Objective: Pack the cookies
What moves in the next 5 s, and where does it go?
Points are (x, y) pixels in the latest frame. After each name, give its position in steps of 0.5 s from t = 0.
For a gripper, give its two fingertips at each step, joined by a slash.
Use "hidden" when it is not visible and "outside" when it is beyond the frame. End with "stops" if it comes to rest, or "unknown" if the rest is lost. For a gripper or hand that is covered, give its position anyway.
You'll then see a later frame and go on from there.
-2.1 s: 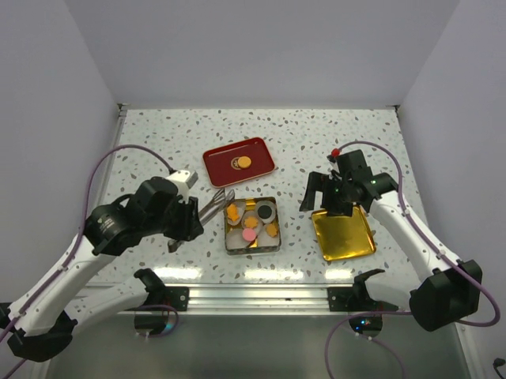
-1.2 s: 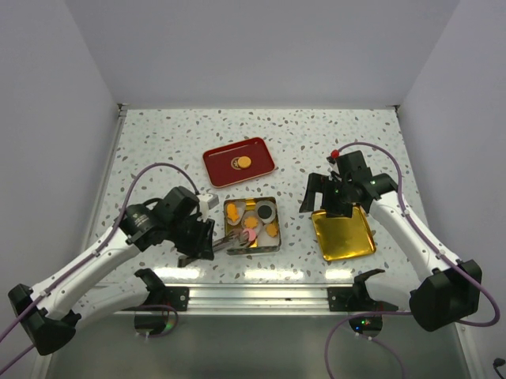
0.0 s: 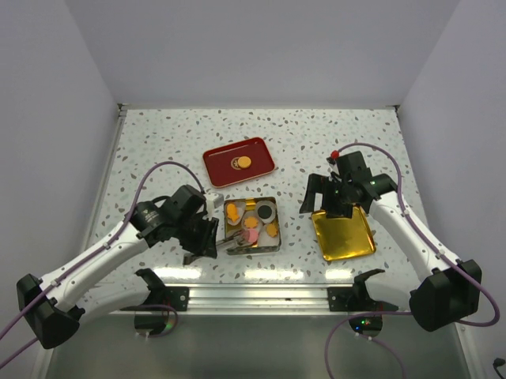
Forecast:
metal tongs: (217, 246) (221, 246) (220, 242) (213, 238) (203, 248) (199, 239) (186, 216) (172, 200) stops
round pink cookie: (251, 235) (254, 234) (255, 230) (249, 222) (237, 234) stops
robot's left gripper: (209, 253)/(216, 255) (211, 253)/(219, 256) (215, 247)/(220, 249) (206, 245)/(211, 247) (195, 257)/(203, 260) (188, 246)/(201, 251) (171, 223)/(190, 223) (165, 211)/(182, 209) (161, 214)/(179, 212) (161, 211)/(183, 208) (155, 201)/(180, 196)
robot's right gripper: (301, 211)/(326, 215) (301, 212)/(326, 216) (301, 212)/(326, 216) (301, 213)/(326, 218) (301, 214)/(326, 219) (301, 214)/(326, 220) (300, 214)/(325, 220) (300, 214)/(325, 220) (300, 218)/(325, 224) (303, 230)/(325, 233) (310, 236)/(315, 237)

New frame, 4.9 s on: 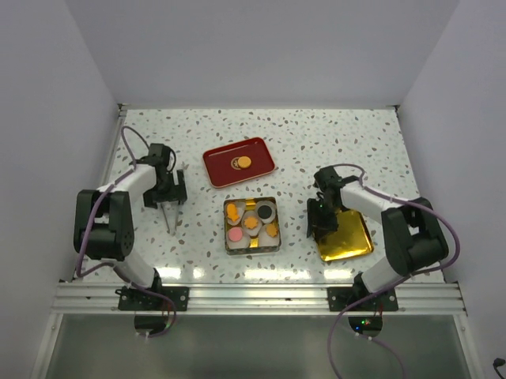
green Christmas lid with gold inside: (342, 233) (329, 222) (286, 166) (240, 127) (233, 120) (221, 137) (216, 148) (212, 156) (209, 164) (214, 178) (224, 195)
robot's left gripper: (157, 207)/(181, 203) (150, 191)/(176, 184) (148, 181)/(175, 171) (192, 175)/(203, 167) (193, 168)/(185, 161) (195, 160)/(183, 154) (198, 154)/(186, 149) (198, 153)/(189, 149) (191, 154)/(189, 153) (198, 165)/(197, 164) (213, 182)/(212, 181)
robot's right gripper: (308, 236)/(318, 237) (313, 235)/(313, 235) (279, 162)/(279, 162) (247, 115)/(247, 115) (260, 114)/(260, 114) (243, 125)/(243, 125) (236, 138)/(236, 138) (228, 151)/(228, 151) (239, 154)/(233, 162) (235, 173)/(233, 185) (243, 202)/(250, 210)

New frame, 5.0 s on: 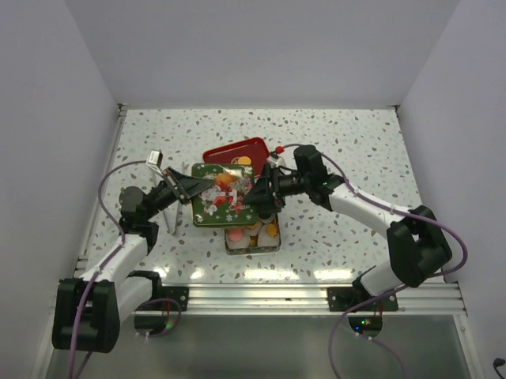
green Christmas lid with gold inside: (225, 195) (236, 218) (236, 226) (235, 226) (234, 226) (235, 226) (239, 225) (243, 223) (248, 222) (254, 220) (255, 219)
robot's left gripper: (213, 182)/(212, 181) (224, 209)/(225, 207) (226, 215)/(227, 213) (219, 223)/(224, 215) (218, 222)/(223, 214) (219, 222)/(225, 214) (223, 217)/(229, 208) (224, 219)/(231, 209) (229, 213)/(237, 202) (234, 210)/(245, 199) (235, 208)/(247, 199)
robot's right gripper: (243, 202)/(250, 210) (257, 219)/(266, 226) (260, 219)/(269, 225) (274, 215)/(285, 220) (284, 229)/(290, 232) (289, 234)/(292, 235) (286, 239)/(288, 240) (285, 240)/(288, 240) (285, 241)/(287, 242) (283, 237)/(284, 238) (283, 238)/(284, 238)

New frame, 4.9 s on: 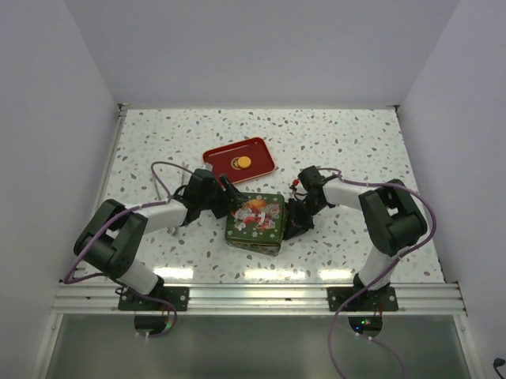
robot's left gripper: (235, 209)/(247, 199) (236, 206)/(248, 200) (235, 204)/(248, 200) (236, 202)/(249, 199) (238, 197)/(252, 194) (240, 199)/(253, 196) (242, 198)/(255, 196) (242, 198)/(255, 195) (242, 198)/(256, 195) (242, 198)/(254, 195) (238, 200)/(251, 197)
robot's right gripper: (283, 238)/(284, 238) (283, 237)/(284, 237) (284, 229)/(285, 230) (286, 220)/(287, 220) (287, 220)/(287, 221) (293, 213)/(294, 213) (298, 196)/(298, 197) (282, 211)/(282, 211) (283, 210)/(283, 210) (279, 216)/(279, 216) (273, 194)/(273, 194)

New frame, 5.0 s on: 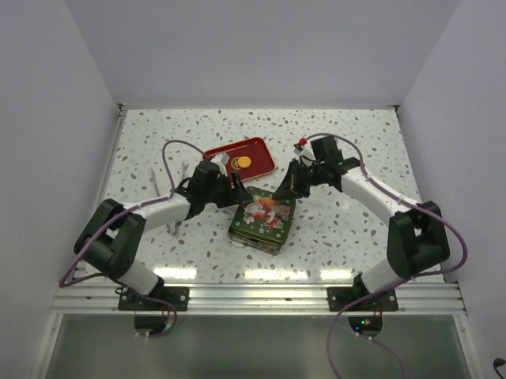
robot's left gripper: (238, 201)/(251, 198) (223, 193)/(232, 191) (222, 234)/(222, 234) (235, 261)/(235, 261) (240, 254)/(240, 254) (243, 252)/(243, 252) (260, 241)/(260, 241) (271, 242)/(271, 242) (274, 244)/(274, 244) (269, 214)/(269, 214) (212, 188)/(233, 189)
robot's right gripper: (273, 197)/(273, 197) (274, 169)/(274, 169) (282, 183)/(282, 183) (285, 199)/(285, 199) (284, 202)/(284, 202) (285, 208)/(285, 208) (285, 208)/(285, 208) (285, 209)/(285, 209) (284, 209)/(284, 209) (287, 206)/(288, 206) (305, 183)/(309, 185)

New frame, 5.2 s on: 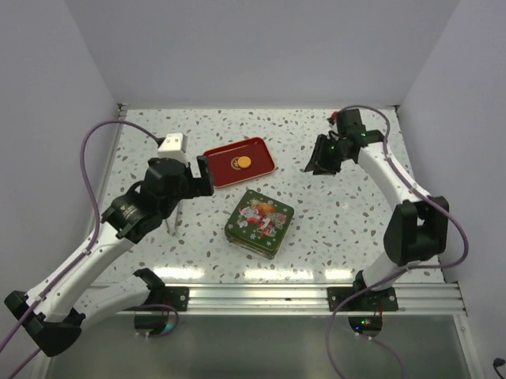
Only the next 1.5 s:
robot's left gripper: (181, 177)/(212, 176) (159, 170)/(188, 164) (136, 179)/(165, 168) (118, 190)/(147, 176)
robot's right gripper: (306, 170)/(314, 173) (310, 170)/(327, 176) (311, 177)/(329, 175) (304, 192)/(321, 189)

